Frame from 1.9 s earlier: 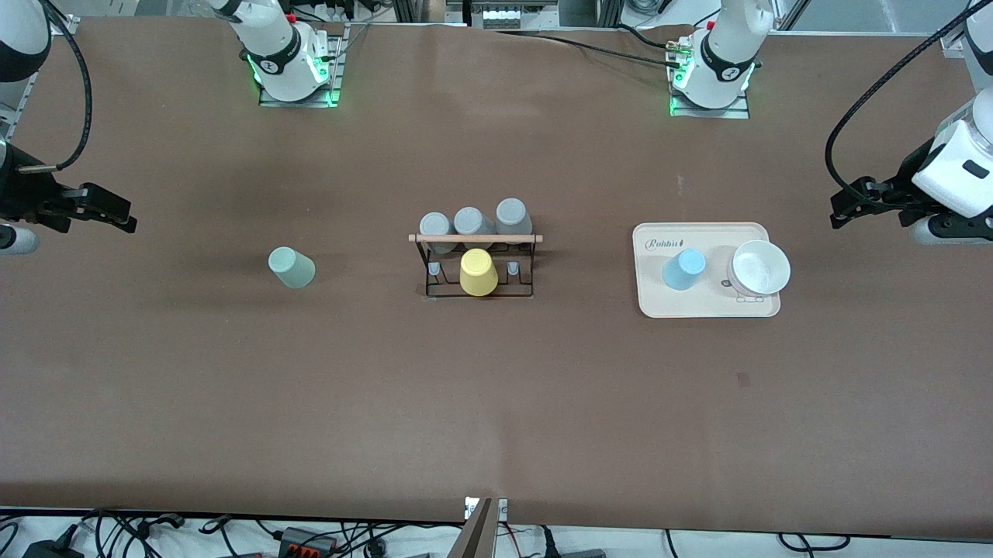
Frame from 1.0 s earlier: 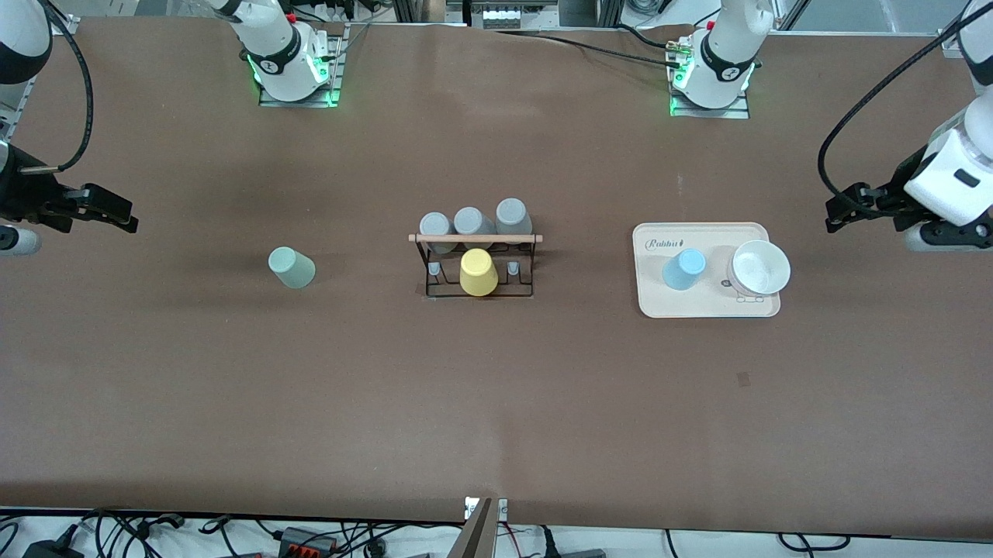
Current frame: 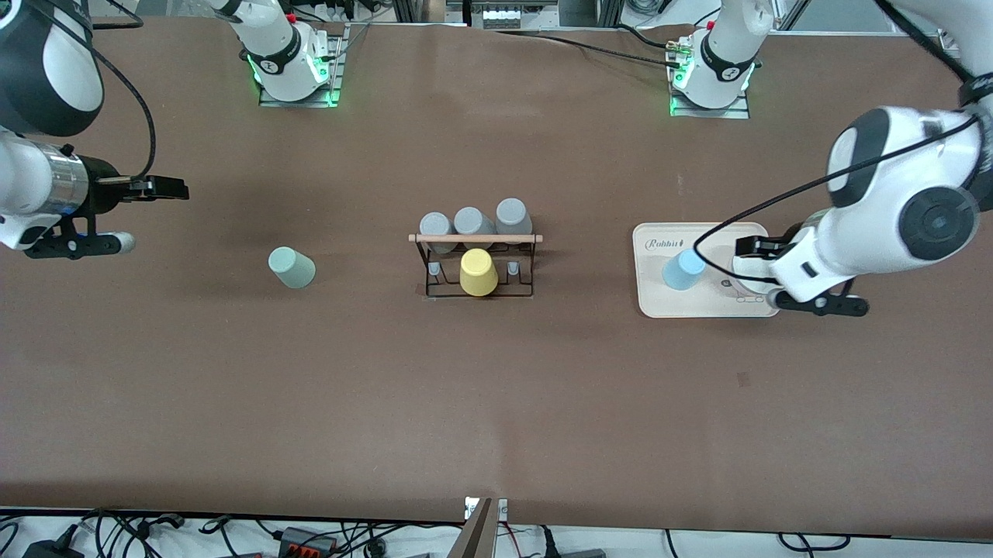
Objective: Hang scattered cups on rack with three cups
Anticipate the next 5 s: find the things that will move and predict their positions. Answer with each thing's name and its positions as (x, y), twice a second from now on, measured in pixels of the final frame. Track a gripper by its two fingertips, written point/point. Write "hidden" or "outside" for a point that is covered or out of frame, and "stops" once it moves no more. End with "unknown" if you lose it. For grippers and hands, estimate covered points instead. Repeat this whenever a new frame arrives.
light blue cup: (683, 268) (683, 268) (683, 268) (683, 268) (683, 268) (681, 273) (697, 301) (627, 291) (557, 282) (521, 270) (514, 269)
robot's left gripper: (745, 252)/(798, 257) (686, 264)/(731, 272) (677, 262)/(719, 269) (671, 262)/(711, 268) (669, 258)/(708, 264) (675, 262)/(702, 266) (691, 282)/(723, 289) (604, 268)/(636, 281) (548, 261)/(580, 276) (511, 240)/(541, 254) (509, 242)/(539, 256)
robot's right gripper: (132, 196)/(184, 194) (153, 197)/(203, 194) (178, 220)/(226, 216) (213, 242)/(258, 236) (215, 243)/(260, 238) (217, 245)/(261, 239) (219, 254)/(263, 249) (245, 273)/(287, 266) (257, 273)/(298, 265) (263, 273)/(303, 265) (266, 269)/(305, 261)

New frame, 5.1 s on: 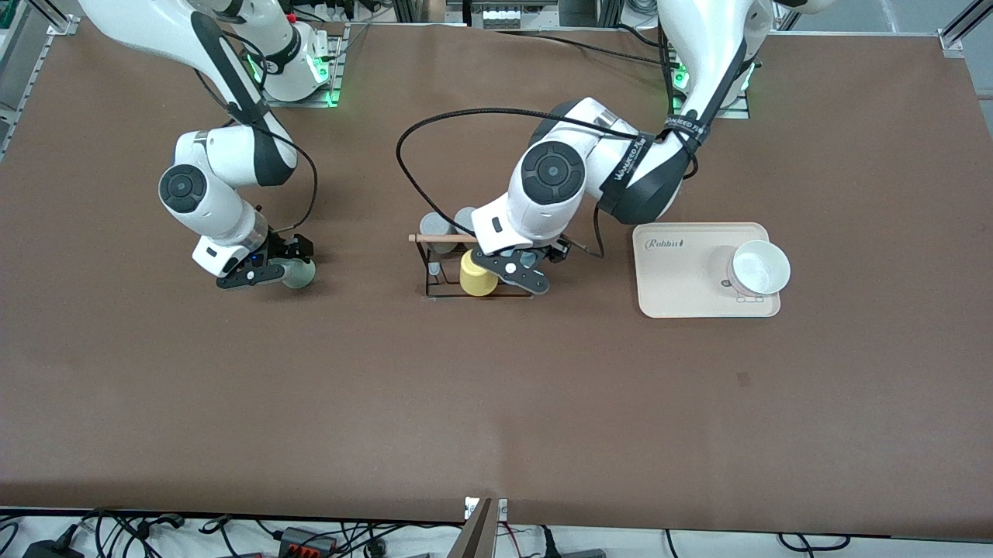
mint green cup: (292, 267) (292, 267) (292, 267) (292, 267) (289, 267) (285, 267) (338, 265) (413, 277) (432, 275) stops
robot's left gripper: (507, 241)/(537, 255) (505, 243)/(533, 257) (500, 249)/(528, 263) (500, 250)/(541, 269) (566, 263)/(616, 278) (725, 294)/(781, 293) (816, 275)/(871, 268) (829, 235)/(887, 234) (837, 229)/(896, 228) (847, 218)/(907, 217) (837, 226)/(895, 225)
robot's right gripper: (266, 268)/(306, 260) (267, 266)/(307, 258) (267, 266)/(307, 258) (268, 266)/(306, 258) (274, 266)/(302, 261) (265, 261)/(296, 256) (316, 252)/(351, 253) (394, 262)/(428, 267) (414, 260)/(447, 265) stops

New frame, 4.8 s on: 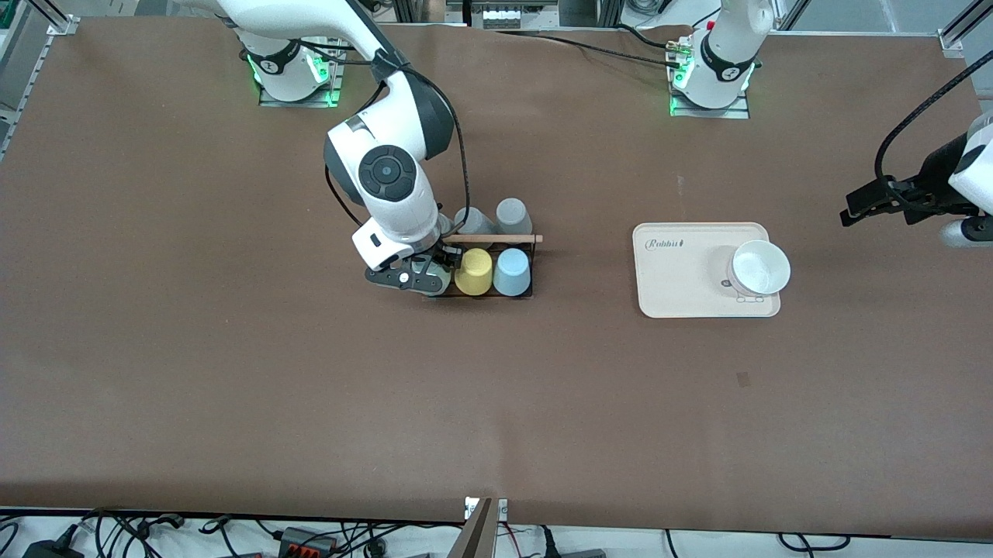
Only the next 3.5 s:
robot's left gripper: (844, 221)/(903, 219) (835, 230)/(893, 229) (836, 232)/(895, 231) stops
robot's right gripper: (415, 262)/(446, 267) (414, 263)/(450, 268) (390, 269)/(436, 278) (260, 263)/(313, 273) (70, 233)/(126, 245) (41, 207)/(102, 216) (6, 202)/(71, 205) (12, 199)/(76, 203)

